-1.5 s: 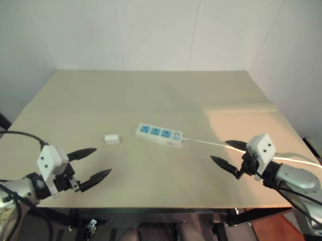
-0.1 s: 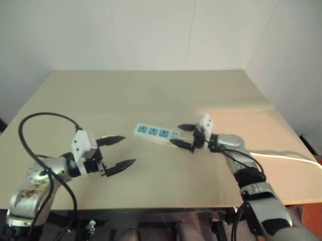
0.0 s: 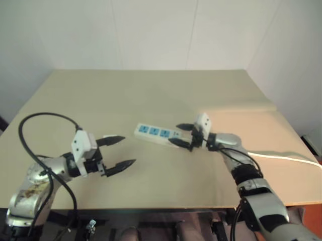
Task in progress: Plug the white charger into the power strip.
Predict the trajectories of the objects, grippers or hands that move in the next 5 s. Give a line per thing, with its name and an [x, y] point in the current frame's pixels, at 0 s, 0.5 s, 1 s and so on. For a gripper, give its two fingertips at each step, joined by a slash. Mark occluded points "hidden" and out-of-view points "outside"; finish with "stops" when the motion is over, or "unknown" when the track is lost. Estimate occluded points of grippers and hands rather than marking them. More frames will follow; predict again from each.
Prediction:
white power strip: [158, 136] [157, 136] [156, 136] [155, 137] [154, 137] [153, 137] [148, 150] [145, 160] [148, 161] stops
white charger: [110, 140] [109, 140] [109, 140] [109, 140] [108, 141] [108, 141] [105, 141] [106, 141] [107, 140] [113, 136] [122, 130]
left gripper: [125, 138]/[136, 160] [125, 138]/[135, 161] [124, 139]/[134, 161] [122, 138]/[133, 161] [121, 138]/[130, 161] [119, 135]/[128, 158] [107, 120]/[112, 143] [107, 127]/[106, 143] [110, 134]/[110, 147] [117, 133]/[117, 143] [128, 127]/[127, 136]
right gripper: [176, 126]/[168, 139] [173, 128]/[166, 142] [171, 131]/[163, 144] [170, 133]/[161, 147] [170, 134]/[160, 147] [170, 135]/[161, 147] [165, 143]/[158, 159] [164, 152]/[158, 170] [166, 152]/[160, 171] stops

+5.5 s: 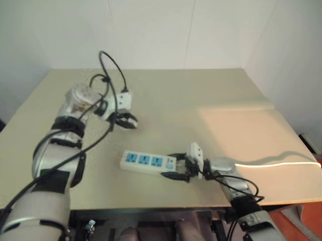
white charger: [131, 123] [146, 134] [157, 151] [154, 159] [156, 158] [157, 160] [155, 162] [153, 163] [153, 163] [153, 164] [157, 162]
left gripper: [138, 122]/[137, 128] [153, 129]/[153, 137] [165, 144]/[164, 152] [162, 151]/[162, 158] [164, 150]/[164, 158] [165, 152]/[166, 160] [162, 154]/[163, 162] [160, 156]/[160, 164] [156, 155]/[156, 170] [149, 154]/[148, 174] [128, 142]/[125, 164]
right gripper: [167, 156]/[160, 174] [165, 156]/[160, 174] [164, 155]/[159, 174] [163, 156]/[159, 174] [164, 156]/[159, 175] [165, 156]/[160, 175] [163, 157]/[159, 176] [162, 157]/[158, 176] [163, 158]/[158, 176] [163, 158]/[159, 178] [179, 156]/[177, 176]

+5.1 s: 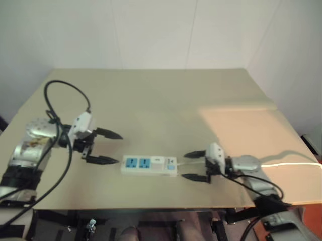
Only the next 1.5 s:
left gripper: [123, 139]/[120, 161] [102, 150]/[100, 174] [105, 153]/[104, 179] [107, 152]/[105, 177]
right gripper: [184, 156]/[181, 175] [219, 151]/[214, 169] stops

